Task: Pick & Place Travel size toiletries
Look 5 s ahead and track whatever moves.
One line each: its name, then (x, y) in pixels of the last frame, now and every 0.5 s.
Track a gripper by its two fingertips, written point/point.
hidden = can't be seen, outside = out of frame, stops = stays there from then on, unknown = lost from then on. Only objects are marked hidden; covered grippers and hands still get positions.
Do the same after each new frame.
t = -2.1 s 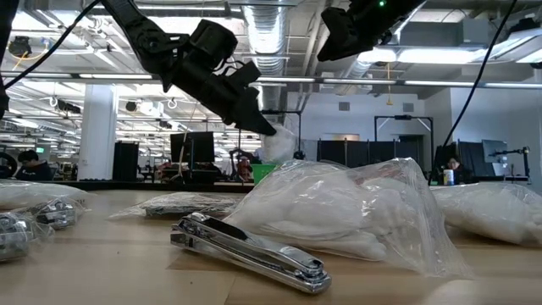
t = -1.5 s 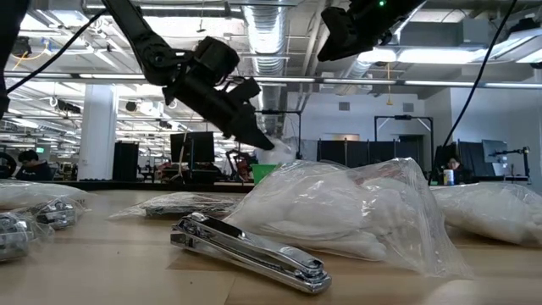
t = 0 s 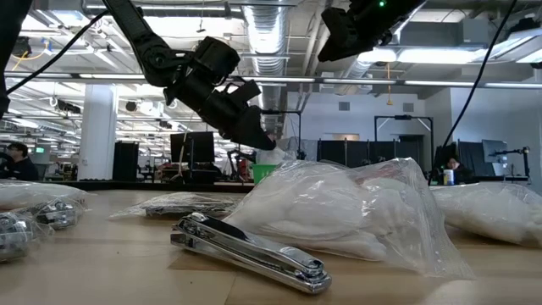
robot's left gripper: (268, 148)/(274, 148) (266, 142)/(272, 142) (265, 138)/(268, 136) (259, 147)/(260, 144) (236, 163)/(234, 158) (195, 182)/(191, 177) (174, 193)/(169, 186) (164, 203)/(158, 195) (163, 210)/(157, 199) (164, 209)/(160, 201) (159, 207)/(159, 207)

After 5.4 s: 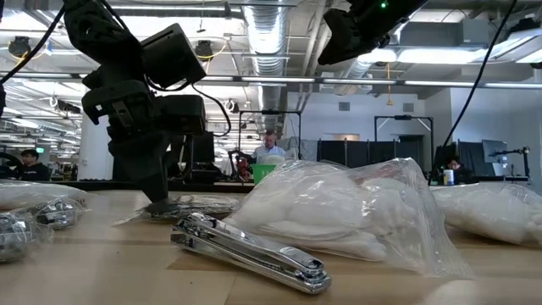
round black item in clear bag: (187, 208) (211, 180) (194, 141) (221, 108) (250, 84) (246, 78) (248, 64) (248, 60) stops
robot's left gripper: (161, 207)/(161, 207) (191, 139)/(191, 139) (204, 91)/(204, 91) (227, 53)/(227, 53) (245, 38)/(245, 38) (247, 38)/(247, 38) (248, 22)/(248, 22) stops
robot's right gripper: (319, 63)/(326, 63) (319, 64)/(326, 63) (319, 64)/(326, 64) (319, 64)/(326, 64) (314, 63)/(320, 64) (303, 50)/(308, 54) (294, 37)/(300, 43) (279, 44)/(284, 48) (277, 38)/(282, 43) (269, 38)/(274, 44) (242, 54)/(249, 59)

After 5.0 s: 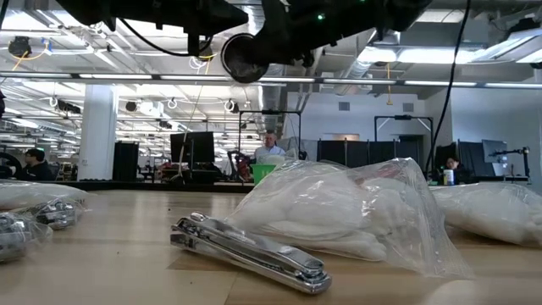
round black item in clear bag: (246, 58) (246, 60) (246, 61) (249, 69) (271, 77) (290, 96) (308, 118) (324, 130) (340, 141) (346, 145) (348, 146)
robot's left gripper: (249, 18)/(249, 18) (249, 19)/(249, 19) (249, 19)/(249, 19) (247, 24)/(249, 19) (246, 27)/(250, 17) stops
robot's right gripper: (242, 54)/(249, 59) (244, 58)/(247, 60) (246, 62)/(247, 63) (248, 68)/(249, 69) (272, 76)/(273, 77) (292, 103)/(293, 103) (308, 121)/(309, 121) (325, 134)/(326, 134) (340, 142)/(341, 142) (346, 145)/(347, 145) (346, 146)/(348, 146)

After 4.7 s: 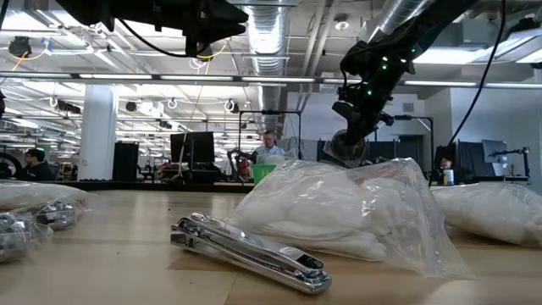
round black item in clear bag: (348, 146) (348, 146) (347, 145) (342, 153) (338, 166) (336, 172) stops
robot's left gripper: (246, 29)/(249, 20) (246, 29)/(249, 20) (246, 29)/(249, 20) (246, 29)/(249, 20) (246, 28)/(249, 20) (246, 29)/(249, 20) (246, 32)/(249, 23) (248, 27)/(251, 17) (251, 17)/(249, 4) (262, 70)/(259, 57) (265, 102)/(259, 86)
robot's right gripper: (347, 146)/(348, 146) (346, 146)/(348, 146) (344, 144)/(347, 144) (342, 144)/(347, 144) (337, 153)/(346, 153) (331, 150)/(340, 150) (320, 126)/(327, 129) (325, 96)/(329, 101) (335, 77)/(335, 86) (348, 57)/(345, 69) (360, 45)/(354, 59)

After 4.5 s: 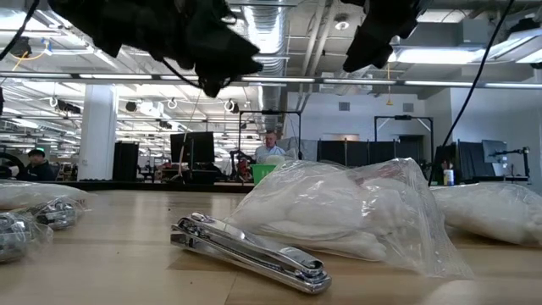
bag of white cotton balls: (344, 214) (344, 214) (344, 214) (344, 214) (344, 214) (345, 215) (343, 215) (339, 208) (318, 168) (301, 127) (301, 138)
robot's left gripper: (262, 70)/(259, 57) (265, 102)/(259, 86) (265, 130)/(258, 112) (279, 156)/(274, 139) (285, 178)/(281, 161) (288, 179)/(284, 162) (284, 181)/(282, 173) (281, 179)/(281, 179) (281, 114)/(281, 114) (283, 84)/(283, 84) (285, 101)/(285, 101)
robot's right gripper: (348, 57)/(345, 69) (360, 45)/(354, 59) stops

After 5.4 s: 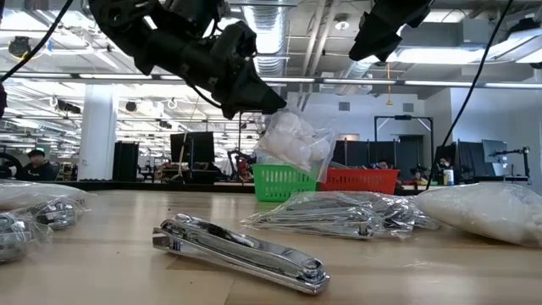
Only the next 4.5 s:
bag of white cotton balls: (296, 143) (288, 124) (286, 138) (281, 145) (282, 156) stops
robot's left gripper: (285, 108)/(285, 108) (278, 90)/(278, 90) (277, 108)/(277, 108) (273, 117)/(273, 117) (272, 134)/(272, 134) (272, 135)/(272, 135) (268, 136)/(271, 135) (263, 125)/(270, 121) (254, 119)/(259, 114) (261, 94)/(258, 83)

